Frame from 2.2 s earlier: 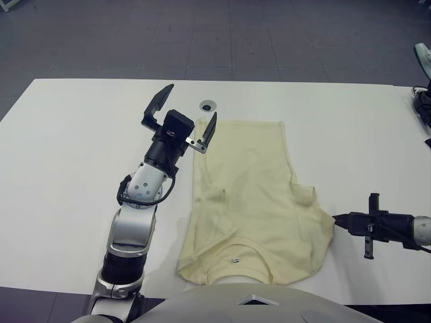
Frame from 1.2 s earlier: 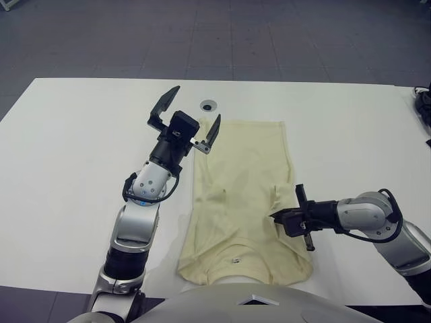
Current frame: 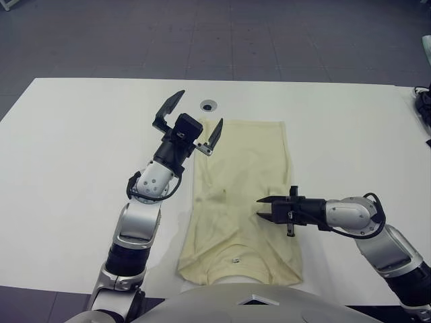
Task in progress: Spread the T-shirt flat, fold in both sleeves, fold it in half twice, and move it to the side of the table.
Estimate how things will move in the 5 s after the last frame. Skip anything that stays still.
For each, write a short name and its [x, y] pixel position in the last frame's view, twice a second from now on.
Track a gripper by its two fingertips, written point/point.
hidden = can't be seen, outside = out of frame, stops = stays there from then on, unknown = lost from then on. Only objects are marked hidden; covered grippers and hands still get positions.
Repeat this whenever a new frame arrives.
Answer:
left gripper: [185, 90]/[222, 118] [185, 91]/[222, 119] [184, 92]/[220, 121] [188, 157]/[200, 199] [191, 218]/[184, 267] [196, 242]/[186, 284] [202, 243]/[194, 275] [202, 255]/[198, 268] [201, 258]/[199, 266] [201, 258]/[199, 265] [189, 254]/[187, 261]
right gripper: [256, 201]/[257, 213] [283, 172]/[275, 198] [284, 194]/[277, 227] [303, 196]/[292, 238] [304, 223]/[298, 269] [298, 237]/[297, 284] [296, 234]/[297, 280] [295, 238]/[300, 284] [293, 247]/[297, 277] [296, 255]/[299, 267] [305, 262]/[307, 269]

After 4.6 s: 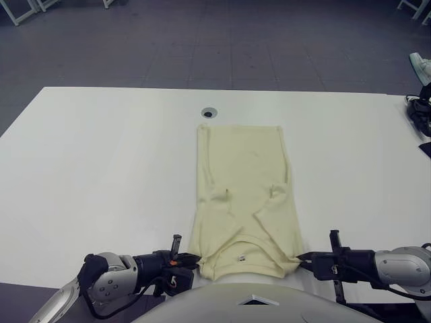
pale yellow T-shirt: [244, 205] [246, 207] [245, 213] [244, 202] [244, 187] [247, 182] stops
left gripper: [201, 258]/[199, 264] [186, 254]/[185, 260] [182, 247]/[182, 255] [187, 192]/[188, 198] [197, 148]/[199, 153] [207, 136]/[210, 141] [211, 135]/[213, 140] [214, 130]/[219, 140] [208, 118]/[221, 137] [193, 104]/[212, 130] [193, 88]/[217, 117]
right gripper: [296, 257]/[299, 264] [307, 263]/[309, 271] [314, 256]/[317, 264] [301, 203]/[300, 210] [291, 166]/[288, 173] [294, 159]/[291, 165] [300, 152]/[297, 159] [295, 148]/[293, 155] [295, 139]/[290, 153] [294, 122]/[281, 150] [270, 124]/[256, 156]

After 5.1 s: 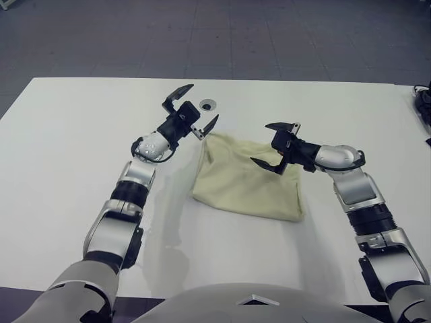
pale yellow T-shirt: [249, 179] [250, 179] [252, 177] [255, 178] [254, 180] [254, 180] [257, 191] [249, 213] [245, 229] [247, 217] [230, 200]
left gripper: [194, 85]/[219, 114] [195, 140]/[208, 172] [195, 154]/[205, 188] [194, 156]/[202, 190] [176, 142]/[192, 174] [144, 116]/[175, 143] [146, 122]/[179, 147] [179, 149]/[203, 179] [209, 171]/[223, 205] [216, 167]/[224, 202] [203, 149]/[212, 181]
right gripper: [265, 126]/[250, 157] [248, 121]/[229, 147] [242, 117]/[224, 143] [246, 115]/[227, 141] [270, 109]/[248, 135] [294, 113]/[278, 145] [289, 140]/[284, 174] [276, 148]/[271, 185] [267, 152]/[259, 190] [267, 143]/[256, 175] [270, 131]/[254, 162]

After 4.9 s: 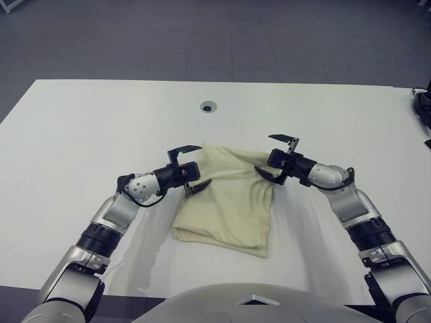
pale yellow T-shirt: [229, 199] [234, 205] [234, 205] [234, 205] [234, 205] [234, 203] [235, 212] [236, 227] [238, 226] [240, 225] [245, 212]
left gripper: [202, 147]/[211, 180] [205, 155]/[216, 188] [204, 180]/[210, 210] [204, 205]/[204, 232] [204, 229]/[198, 254] [202, 237]/[199, 247] [200, 252]/[199, 257] [199, 261]/[198, 266] [196, 231]/[196, 236] [193, 201]/[194, 205] [206, 179]/[207, 184]
right gripper: [268, 136]/[255, 167] [278, 110]/[253, 140] [273, 151]/[258, 180] [268, 192]/[264, 220] [263, 232]/[269, 260] [267, 235]/[272, 249] [273, 248]/[278, 255] [281, 252]/[284, 260] [285, 227]/[285, 235] [290, 202]/[286, 210] [288, 188]/[284, 197]

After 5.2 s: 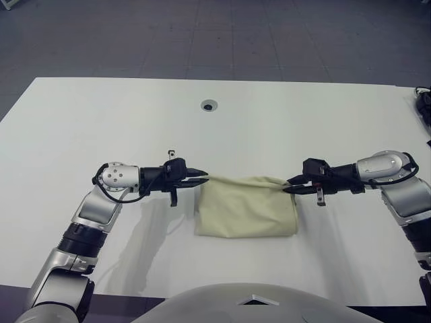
pale yellow T-shirt: [246, 207] [246, 207] [247, 207] [250, 209] [253, 212] [283, 194] [312, 177] [341, 159] [354, 162] stops
left gripper: [208, 174]/[209, 180] [209, 143]/[218, 164] [211, 155]/[226, 191] [207, 145]/[227, 177] [203, 135]/[228, 162] [171, 115]/[198, 128] [139, 95]/[168, 94] [106, 75]/[137, 61] [109, 86]/[147, 79] [119, 82]/[173, 86] [124, 85]/[180, 93]
right gripper: [287, 181]/[283, 190] [285, 141]/[275, 159] [272, 144]/[254, 178] [282, 160]/[267, 192] [293, 176]/[279, 206] [315, 162]/[292, 184] [338, 148]/[306, 162] [360, 135]/[319, 141] [376, 135]/[334, 137] [372, 107]/[322, 109] [373, 97]/[317, 102]

